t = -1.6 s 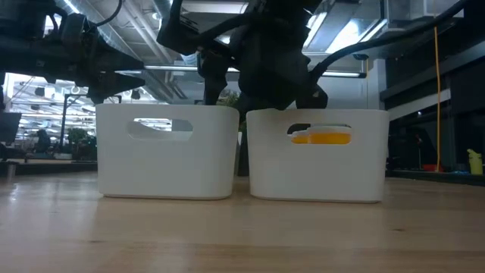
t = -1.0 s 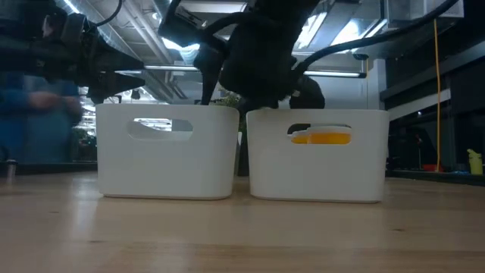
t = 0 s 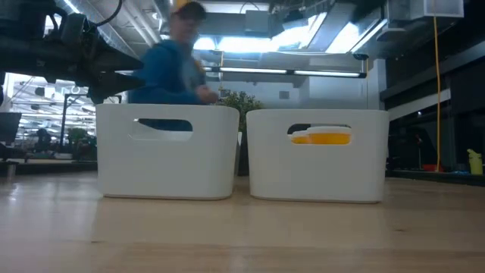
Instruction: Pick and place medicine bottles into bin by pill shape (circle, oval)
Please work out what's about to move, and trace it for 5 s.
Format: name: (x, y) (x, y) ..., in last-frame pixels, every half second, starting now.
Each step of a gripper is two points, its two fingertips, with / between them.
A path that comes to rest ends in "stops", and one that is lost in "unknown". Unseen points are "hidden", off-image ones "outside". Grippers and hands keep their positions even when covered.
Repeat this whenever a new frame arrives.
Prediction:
robot's right gripper: (345, 1)/outside (367, 88)/(371, 86) (362, 110)/(368, 112) (335, 133)/(337, 135) (338, 140)/(333, 138) (339, 140)/(334, 138) (344, 141)/(331, 138) (338, 160)/(319, 153) (344, 161)/(328, 157) (358, 161)/(347, 163) (393, 162)/(380, 169)

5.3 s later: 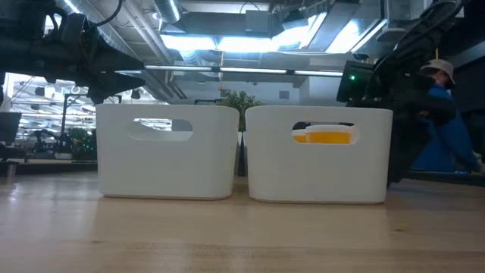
robot's right gripper: (389, 166)/(380, 173) (374, 163)/(364, 164) (373, 120)/(368, 123) (351, 90)/(349, 94) (354, 95)/(353, 102) (372, 133)/(362, 135) (366, 156)/(356, 153) (364, 164)/(356, 162) (365, 163)/(358, 159) (361, 158)/(353, 155) (361, 157)/(351, 153)

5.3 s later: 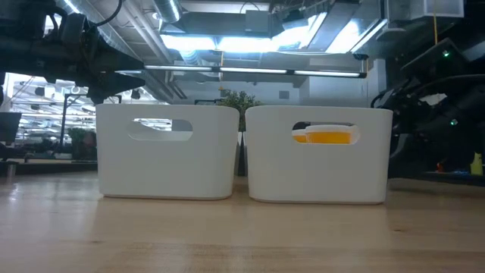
robot's right gripper: (361, 157)/(351, 153) (358, 163)/(346, 158) (344, 165)/(337, 161) (341, 163)/(338, 161) (336, 127)/(336, 124) (403, 57)/(404, 63) outside outside outside outside outside

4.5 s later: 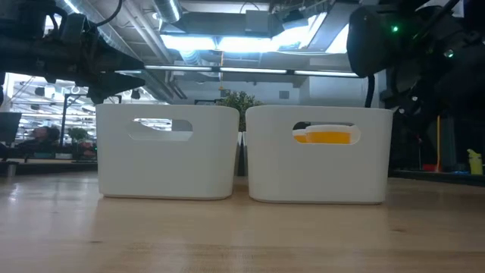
pale yellow medicine bottle: hidden hidden hidden hidden hidden hidden hidden hidden hidden (294, 83) (209, 96)
robot's right gripper: outside outside (477, 114)/outside outside outside outside outside outside (440, 36)/(448, 40) (287, 43)/(294, 47) (199, 59)/(205, 64)

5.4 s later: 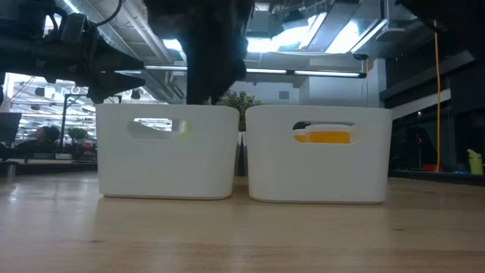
robot's right gripper: (191, 94)/(197, 97) (195, 116)/(201, 119) (204, 129)/(209, 131) (202, 129)/(209, 131) (199, 121)/(210, 126) (220, 61)/(228, 69) outside/(362, 4) (389, 68)/(394, 78) (344, 106)/(351, 112) (312, 112)/(313, 118) (306, 124)/(305, 126)

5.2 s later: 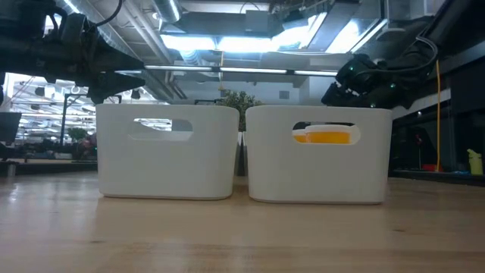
robot's right gripper: (310, 128)/(307, 131) (322, 138)/(306, 135) (326, 155)/(305, 150) (320, 159)/(305, 159) (316, 159)/(307, 160) (315, 159)/(309, 160) (319, 154)/(305, 153) (313, 152)/(295, 149) (314, 158)/(300, 158) (315, 159)/(306, 161) (314, 152)/(309, 155)

